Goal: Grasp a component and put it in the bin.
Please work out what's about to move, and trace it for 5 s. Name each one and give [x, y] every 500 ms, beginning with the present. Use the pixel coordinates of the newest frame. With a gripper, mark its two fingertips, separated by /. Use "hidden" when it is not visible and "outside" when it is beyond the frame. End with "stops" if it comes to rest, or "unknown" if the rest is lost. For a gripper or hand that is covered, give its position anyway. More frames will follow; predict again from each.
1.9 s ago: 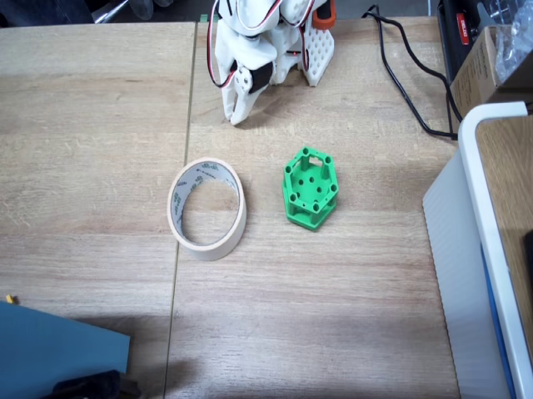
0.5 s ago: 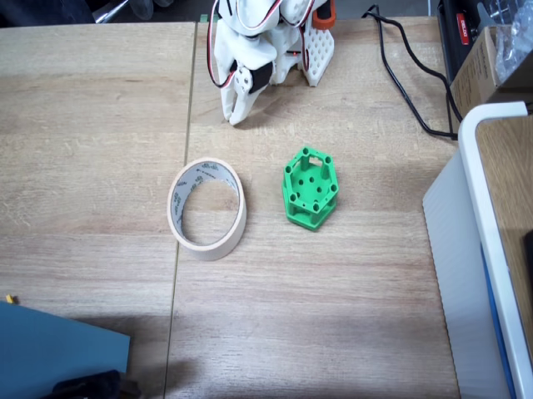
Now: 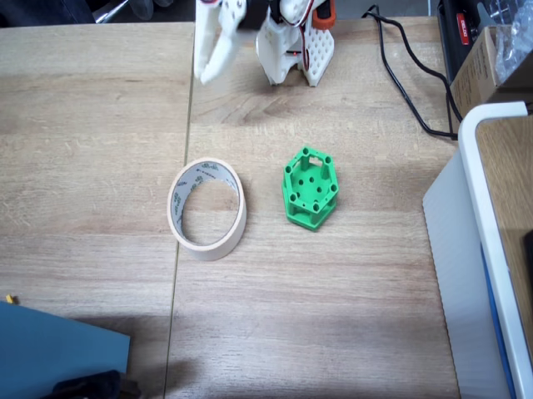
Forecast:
gripper: [200, 95]/[200, 95] [214, 121]/[214, 121] [246, 149]/[256, 152] [272, 167]/[289, 167] [288, 180]/[305, 180] [288, 193]/[305, 194] [289, 186]/[306, 186] [290, 161]/[307, 161] [281, 161]/[297, 163] [274, 171]/[290, 173] [274, 187]/[289, 190]

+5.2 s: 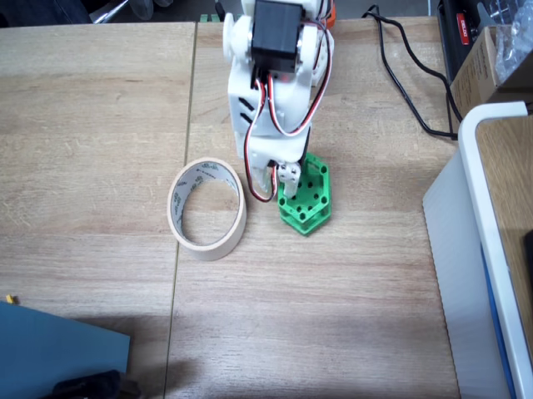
green hexagonal plastic component: [304, 193] [297, 198] [267, 195] [240, 177] [199, 160] [191, 158] [195, 173] [198, 194] [196, 192] [200, 198] [204, 204]
gripper: [273, 188]/[284, 190] [273, 188]/[274, 188] [270, 185]/[270, 185] [235, 170]/[235, 170] [187, 145]/[187, 146] [186, 151]/[187, 151] [202, 174]/[202, 174] [201, 183]/[201, 183] [193, 177]/[193, 178] [193, 176]/[201, 181] [190, 175]/[205, 186]

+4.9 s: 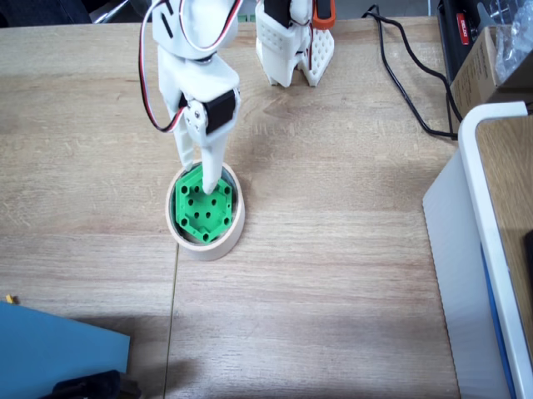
gripper: [192, 176]/[207, 187] [199, 179]/[217, 189] [200, 149]/[204, 151] [147, 92]/[148, 92] [167, 95]/[167, 95] [171, 99]/[171, 99] [177, 103]/[177, 103] [181, 113]/[182, 113] [208, 111]/[208, 111] [225, 105]/[225, 105] [225, 105]/[225, 105]

